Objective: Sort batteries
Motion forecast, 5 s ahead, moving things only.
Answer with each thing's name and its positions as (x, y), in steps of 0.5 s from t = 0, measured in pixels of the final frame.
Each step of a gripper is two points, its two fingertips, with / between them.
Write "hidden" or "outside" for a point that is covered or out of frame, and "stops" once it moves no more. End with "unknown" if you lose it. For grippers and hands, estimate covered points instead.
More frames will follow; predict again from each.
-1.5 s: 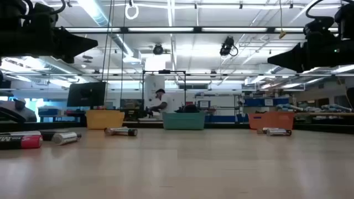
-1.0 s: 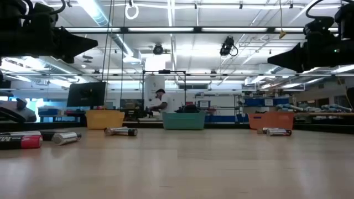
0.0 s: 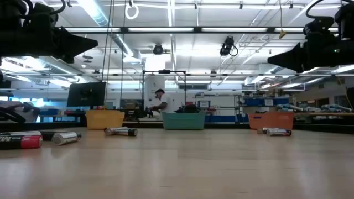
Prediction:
robot's left gripper: (97, 44)/(97, 44) (97, 44)/(97, 44) (97, 44)/(97, 44) (97, 44)/(97, 44) (97, 44)/(97, 44) (97, 44)/(97, 44) (97, 40)/(97, 40) (97, 43)/(97, 43) (98, 50)/(98, 49) (98, 50)/(98, 49) (98, 55)/(97, 55)
robot's right gripper: (267, 61)/(267, 62) (267, 61)/(267, 62) (267, 61)/(267, 62) (267, 61)/(267, 62) (267, 60)/(267, 61) (265, 50)/(265, 50) (250, 68)/(250, 68) (248, 76)/(248, 76) (263, 95)/(267, 96) (274, 108)/(273, 108) (275, 122)/(267, 120)

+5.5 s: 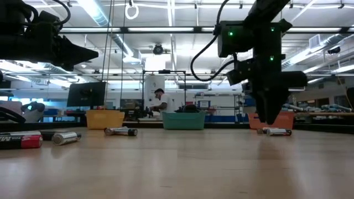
copper and black battery: (264, 131) (264, 131) (264, 131) (261, 131) (256, 130) (257, 130) (257, 130) (248, 122) (255, 102) (261, 104) (261, 104)
silver and black battery: (273, 130) (273, 130) (273, 130) (274, 130) (275, 131) (277, 131) (278, 131) (281, 131) (293, 132) (308, 132) (321, 132)
robot's right gripper: (269, 124)/(263, 122) (260, 124)/(262, 122) (257, 124)/(259, 121) (260, 131)/(261, 127) (256, 130)/(257, 127) (254, 133)/(256, 131) (254, 134)/(255, 134) (243, 122)/(244, 121) (254, 104)/(256, 103) (258, 105)/(260, 105) (256, 105)/(258, 105)

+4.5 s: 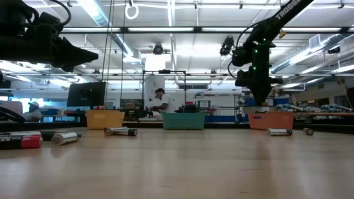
silver and black battery: (308, 132) (321, 132) (335, 132) (343, 132) hidden hidden hidden hidden hidden hidden hidden
robot's left gripper: (97, 58)/(97, 58) (97, 59)/(97, 59) (97, 59)/(97, 58) (97, 59)/(97, 58) (97, 59)/(97, 59) (97, 59)/(97, 59) (97, 59)/(97, 58) (97, 58)/(97, 58) (98, 69)/(97, 68) (101, 77)/(100, 76) (120, 80)/(119, 80)
robot's right gripper: (258, 105)/(260, 105) (256, 105)/(258, 105) (257, 105)/(259, 105) (257, 105)/(260, 105) (265, 118)/(267, 117) (264, 124)/(268, 124) (262, 114)/(266, 114) (241, 88)/(241, 88) (240, 95)/(240, 95) (211, 97)/(211, 98) (209, 92)/(209, 92)

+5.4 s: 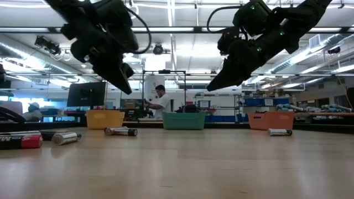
silver and black battery: (125, 132) (125, 132) (125, 132) (130, 128) (145, 111) hidden hidden hidden hidden hidden hidden
robot's left gripper: (130, 93)/(130, 93) (144, 103)/(140, 102) (133, 130)/(124, 129) (135, 137)/(130, 137) (152, 96)/(151, 96) (116, 96)/(117, 96) (104, 109)/(105, 109) (105, 122)/(106, 122) (107, 125)/(109, 125) (122, 107)/(123, 107) (138, 82)/(138, 82)
robot's right gripper: (208, 89)/(208, 90) (216, 100)/(216, 100) (217, 102)/(217, 102) (217, 102)/(217, 102) (219, 102)/(219, 102) (219, 103)/(219, 103) (217, 100)/(217, 100) (217, 100)/(217, 100) (217, 100)/(217, 100) (216, 100)/(216, 100) (232, 99)/(231, 99)

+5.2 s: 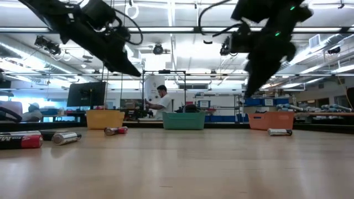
red and black battery: hidden hidden hidden hidden hidden hidden (231, 76) (191, 97) (190, 115) hidden hidden
robot's left gripper: (141, 74)/(141, 74) (141, 67)/(141, 66) (140, 64)/(140, 63) (140, 62)/(140, 62) (140, 62)/(140, 62) (140, 62)/(140, 62) (141, 62)/(140, 61) (140, 65)/(140, 65) stops
robot's right gripper: (251, 98)/(251, 98) outside outside outside outside outside (235, 82)/(236, 82) (195, 101)/(196, 100) (195, 123)/(196, 123) (198, 127)/(199, 126) (195, 100)/(195, 100)

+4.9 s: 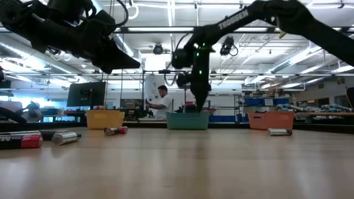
robot's left gripper: (139, 66)/(139, 66) (139, 66)/(139, 66) (137, 67)/(137, 67) (106, 82)/(106, 81) (70, 87)/(69, 87) (53, 93)/(52, 93) (65, 97)/(65, 96) (87, 98)/(86, 98) (78, 99)/(73, 95) (71, 125)/(58, 122) (68, 135)/(54, 133)
robot's right gripper: (199, 109)/(199, 108) (191, 88)/(191, 88) (207, 80)/(207, 80) (202, 80)/(202, 81) (196, 94)/(196, 94) (194, 92)/(194, 92) (185, 80)/(185, 81) (189, 84)/(189, 84) (192, 89)/(192, 89) stops

